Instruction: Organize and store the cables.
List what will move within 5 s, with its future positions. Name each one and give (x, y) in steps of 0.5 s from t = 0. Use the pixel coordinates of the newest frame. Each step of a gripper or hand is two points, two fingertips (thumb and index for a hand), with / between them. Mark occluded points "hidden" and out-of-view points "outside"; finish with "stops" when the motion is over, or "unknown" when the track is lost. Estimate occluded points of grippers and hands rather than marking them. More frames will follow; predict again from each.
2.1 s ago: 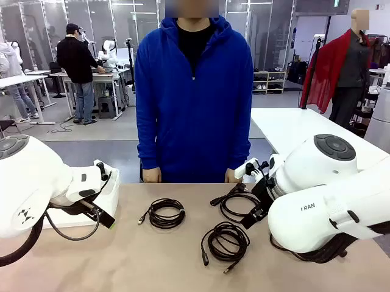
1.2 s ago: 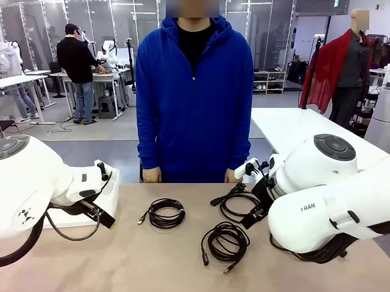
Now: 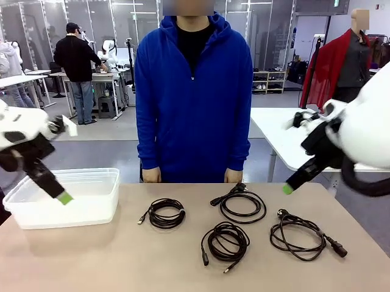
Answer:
black coiled power cord: (240, 204) (240, 204) (240, 204) (240, 204) (240, 204) (240, 204) (239, 203) (237, 194) (243, 160) (241, 141) (235, 134)
hand on the left: (160, 182)/(155, 186) (160, 182)/(155, 186) (160, 182)/(155, 186) (160, 182)/(155, 186) (160, 182)/(155, 186) (161, 182)/(156, 185) (163, 181)/(159, 185) (172, 180)/(169, 183) (197, 178)/(193, 182) (210, 162)/(206, 168) (214, 138)/(211, 145)
hand on the right: (226, 181)/(230, 185) (226, 181)/(230, 185) (226, 181)/(230, 185) (225, 181)/(230, 185) (225, 181)/(230, 185) (225, 179)/(230, 183) (220, 174)/(224, 179) (229, 182)/(232, 187) (242, 148)/(238, 154) (244, 131)/(238, 138) (238, 125)/(234, 132)
robot's left gripper: (68, 201)/(55, 184) (24, 190)/(20, 171) outside outside outside stops
robot's right gripper: (306, 176)/(287, 189) (355, 151)/(338, 167) outside/(384, 155) outside outside outside outside outside outside outside/(375, 174) (389, 165)/(371, 175)

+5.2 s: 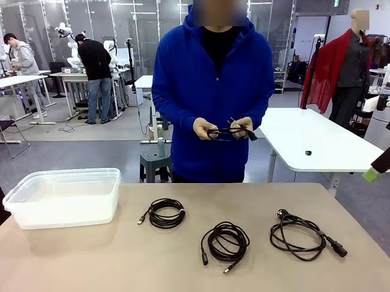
black coiled power cord: (232, 131) (231, 127) (230, 124) (232, 123) (247, 122) (266, 121) (275, 121) (281, 120) (282, 120) (283, 120) hidden
hand on the left: (216, 128)/(213, 136) (220, 126)/(223, 135) (222, 125)/(231, 132) (225, 123)/(233, 129) (240, 122)/(242, 127) (264, 121)/(263, 127) (285, 118)/(285, 124) (300, 121)/(300, 127) (305, 135)/(305, 140) (311, 150)/(309, 153) (314, 148)/(312, 153)
hand on the right: (235, 122)/(232, 130) (232, 117)/(229, 124) (232, 115)/(227, 120) (238, 116)/(231, 121) (254, 115)/(245, 120) (273, 114)/(265, 118) (286, 111)/(282, 117) (293, 111)/(290, 116) (290, 112)/(287, 117) (287, 114)/(285, 118) outside
robot's right gripper: (386, 167)/(367, 177) (375, 179)/(355, 189) (363, 190)/(342, 199) (354, 203)/(333, 211) (346, 213)/(323, 221) (342, 222)/(318, 228) (339, 227)/(315, 232) (337, 228)/(313, 234) (337, 229)/(313, 234) (331, 233)/(310, 238) (328, 233)/(313, 236)

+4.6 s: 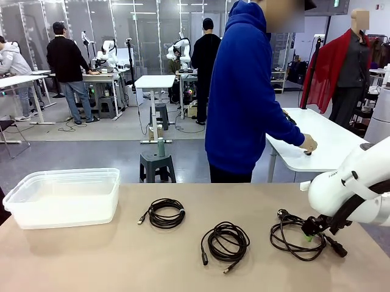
black coiled power cord: (282, 120) hidden (274, 125) (274, 124) (280, 121) (278, 124) (263, 128) (243, 133) (222, 137) (215, 135) hidden
black power cord with grey tie: (303, 236) (303, 236) (303, 237) (307, 229) (311, 221) (311, 219) (309, 209) (298, 192) (263, 189) (223, 194) (195, 209)
small dark cable tie: (308, 153) hidden hidden hidden hidden (302, 120) (270, 120) (242, 123) (221, 128) hidden hidden
hand on the left: (312, 150)/(310, 153) (315, 148)/(313, 153) (317, 145)/(312, 153) (316, 147)/(311, 150) (317, 137)/(315, 142) (303, 120)/(302, 126) (270, 119)/(268, 126) (242, 122)/(239, 128) (219, 125)/(217, 129) (213, 124)/(212, 129) (210, 120)/(209, 125)
hand on the right: (287, 114)/(285, 118) outside outside outside (288, 112)/(283, 116) (285, 113)/(283, 117) (262, 113)/(267, 119) (241, 118)/(247, 123) (223, 125)/(229, 130) (219, 125)/(222, 131) outside
robot's right gripper: (327, 235)/(313, 238) (324, 233)/(315, 235) (323, 233)/(320, 234) (326, 224)/(323, 225) (333, 211)/(330, 211) (333, 216)/(329, 216) (331, 212)/(328, 213) (321, 184)/(318, 184) (284, 178)/(281, 179) (245, 182)/(242, 182) (215, 196)/(212, 197)

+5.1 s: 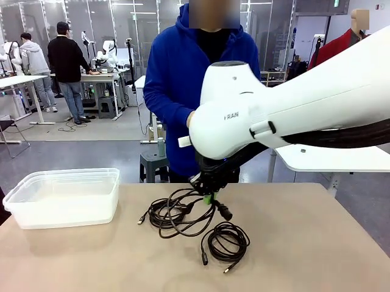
black coiled power cord: hidden hidden hidden (239, 128) (239, 127) (239, 127) (240, 126) (241, 125) hidden hidden (238, 117)
black power cord with grey tie: (191, 213) (170, 231) (163, 244) (156, 256) (154, 259) (152, 261) stops
hand on the left: (210, 119)/(209, 124) outside outside (237, 122)/(236, 126) (238, 121)/(237, 125) (239, 119)/(239, 124) (241, 118)/(239, 123) (243, 117)/(238, 120) outside (239, 111)/(238, 116) (241, 106)/(241, 110)
hand on the right: outside outside outside (242, 117)/(247, 122) (243, 116)/(248, 122) (244, 116)/(249, 121) (246, 115)/(251, 121) (247, 113)/(252, 119) (247, 109)/(251, 114) outside (249, 107)/(248, 113)
robot's right gripper: (210, 200)/(207, 201) (193, 216)/(189, 217) (182, 235)/(178, 236) (178, 246)/(174, 247) (177, 254)/(169, 257) (185, 246)/(155, 254) (186, 233)/(157, 242) (195, 215)/(169, 228) (204, 204)/(181, 219) (226, 183)/(211, 200) (260, 165)/(252, 181)

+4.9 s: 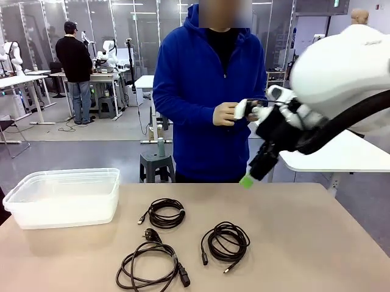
small dark cable tie: hidden (247, 103) (246, 102) (245, 103) (244, 106) (244, 109) (243, 109) (241, 104) (241, 108) (243, 111) (241, 113)
hand on the left: (241, 105)/(240, 111) (242, 108)/(244, 106) (240, 107)/(243, 104) (239, 107)/(243, 104) (240, 109)/(244, 106) (241, 111)/(244, 108) (240, 111)/(243, 106) (237, 108)/(240, 102) (236, 111)/(241, 106) (241, 108)/(243, 112) (240, 111)/(240, 115)
hand on the right: (250, 108)/(249, 114) (248, 102)/(244, 109) (246, 101)/(241, 107) (245, 100)/(241, 108) (244, 102)/(245, 108) (245, 105)/(244, 109) (245, 103)/(244, 108) (243, 102)/(243, 107) (243, 102)/(243, 107) (244, 105)/(244, 110) (241, 110)/(242, 116)
robot's left gripper: outside outside outside outside outside outside outside (16, 204)/(8, 185) (60, 209)/(48, 189) (105, 227)/(89, 207) (124, 258)/(108, 234)
robot's right gripper: (250, 168)/(242, 184) (309, 160)/(301, 176) (356, 170)/(348, 187) (375, 171)/(367, 186) (379, 174)/(372, 190) (389, 174)/(382, 189) stops

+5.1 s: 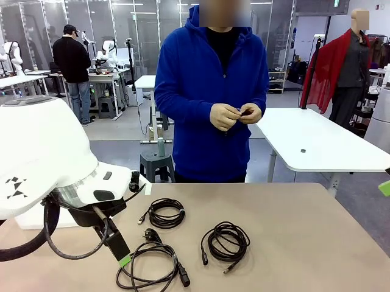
black coiled power cord: (235, 122) (235, 123) (237, 122) (240, 123) (242, 125) (248, 127) (254, 136) (258, 150) (258, 155) (261, 166) (281, 199)
small dark cable tie: (241, 113) (241, 113) (243, 114) (245, 116) (246, 120) (251, 121) (255, 132) (256, 150) (257, 156) (259, 169) (276, 208)
hand on the left: (239, 112)/(240, 116) (241, 111)/(242, 118) (243, 112)/(243, 117) (245, 114)/(245, 120) (246, 118)/(245, 124) (251, 119)/(250, 127) (253, 130)/(252, 136) (252, 144)/(247, 151) (250, 145)/(245, 155) (240, 150)/(236, 165) (203, 169)/(202, 175)
hand on the right: (241, 111)/(241, 117) (243, 113)/(244, 118) (244, 112)/(245, 119) (246, 112)/(246, 120) (247, 116)/(246, 123) (254, 119)/(252, 124) (260, 128)/(256, 133) (263, 145)/(256, 146) (261, 150)/(254, 151) (264, 160)/(259, 164) (293, 194)/(289, 198)
robot's left gripper: (125, 261)/(110, 237) (127, 262)/(111, 238) (127, 263)/(111, 239) (147, 278)/(125, 258) (162, 284)/(133, 270) (171, 284)/(140, 272) (175, 273)/(146, 263) (185, 267)/(157, 258) (190, 266)/(162, 257) stops

